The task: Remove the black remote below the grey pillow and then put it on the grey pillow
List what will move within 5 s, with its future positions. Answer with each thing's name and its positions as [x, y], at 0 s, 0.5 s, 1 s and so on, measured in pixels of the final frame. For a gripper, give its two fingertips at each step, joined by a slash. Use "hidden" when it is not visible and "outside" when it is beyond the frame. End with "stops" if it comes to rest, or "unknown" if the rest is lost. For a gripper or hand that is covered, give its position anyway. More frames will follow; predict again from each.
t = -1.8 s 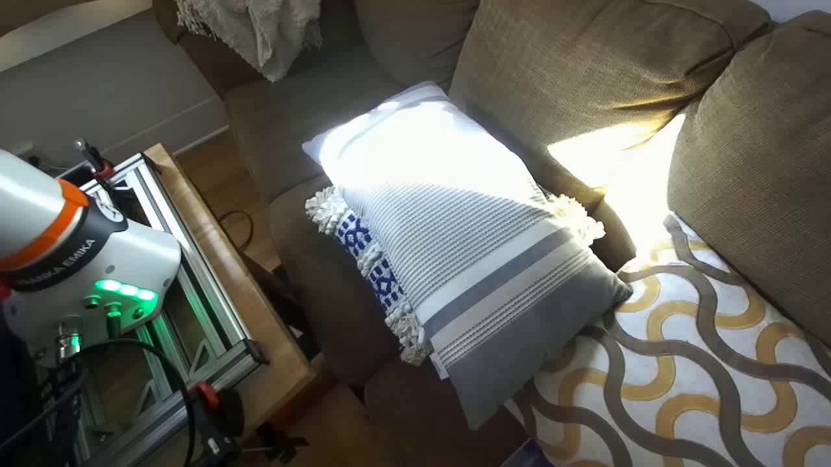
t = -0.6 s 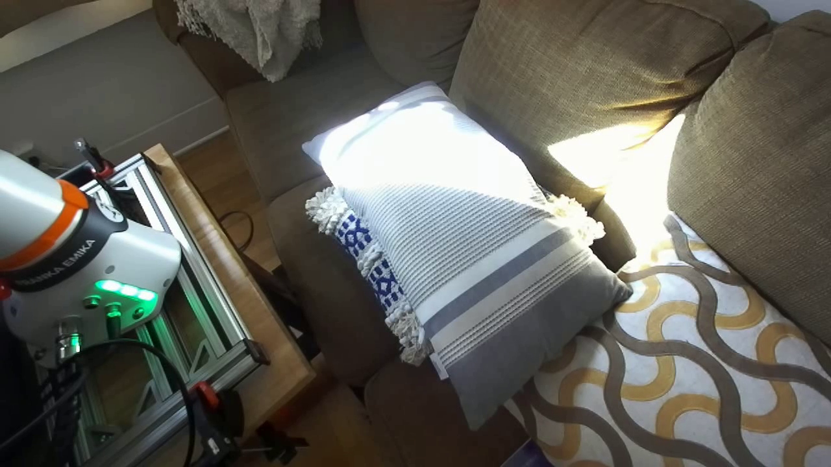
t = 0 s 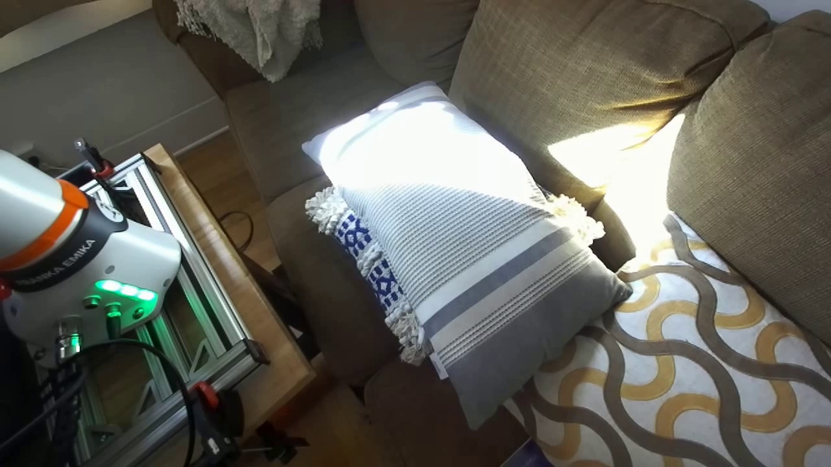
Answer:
gripper: outside outside outside outside [542, 68]/[497, 35] [545, 62]/[500, 29] [567, 94]/[517, 60] [569, 116]/[521, 85] [555, 155]/[514, 123] [563, 174]/[526, 143] [555, 194]/[522, 165]

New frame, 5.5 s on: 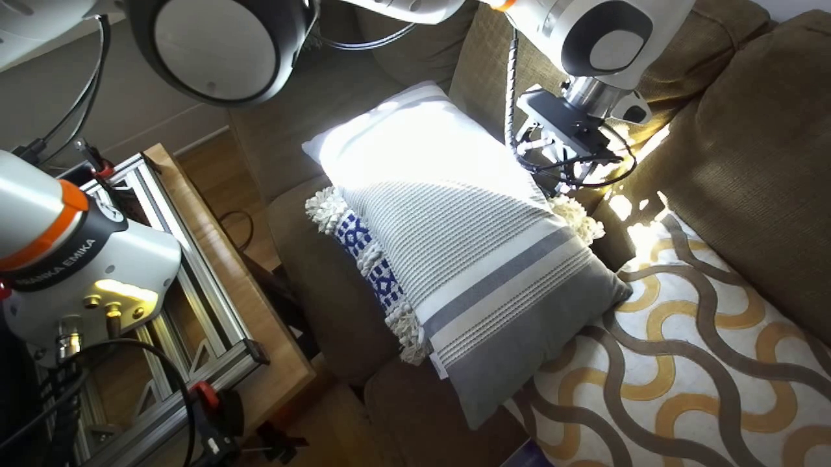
black remote: hidden hidden hidden hidden hidden [556, 178] [558, 168] [568, 166] stops
gripper: [552, 197]/[520, 169] [549, 211]/[518, 185] [547, 208]/[521, 190] [545, 204]/[527, 193] [562, 190]/[543, 179] [583, 162]/[562, 154] [587, 151]/[566, 143] [595, 129]/[572, 122] [596, 140]/[561, 130] [613, 149]/[570, 141] [602, 151]/[568, 143]

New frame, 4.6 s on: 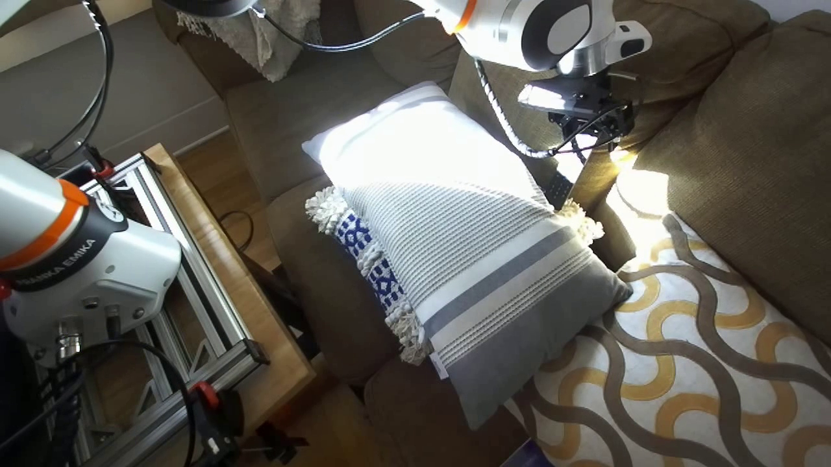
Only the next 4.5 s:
black remote: [570, 166] [569, 166] [569, 164] [569, 140] [547, 92] [469, 73] [423, 89] [401, 116] [405, 120] [408, 123]
gripper: [611, 149]/[570, 140] [597, 151]/[568, 144] [590, 148]/[569, 143] [600, 117]/[577, 113] [577, 64]/[553, 61] [492, 58]/[472, 48] [447, 92]/[432, 79] [429, 121]/[417, 106] [441, 109]/[416, 82] [449, 49]/[416, 29]

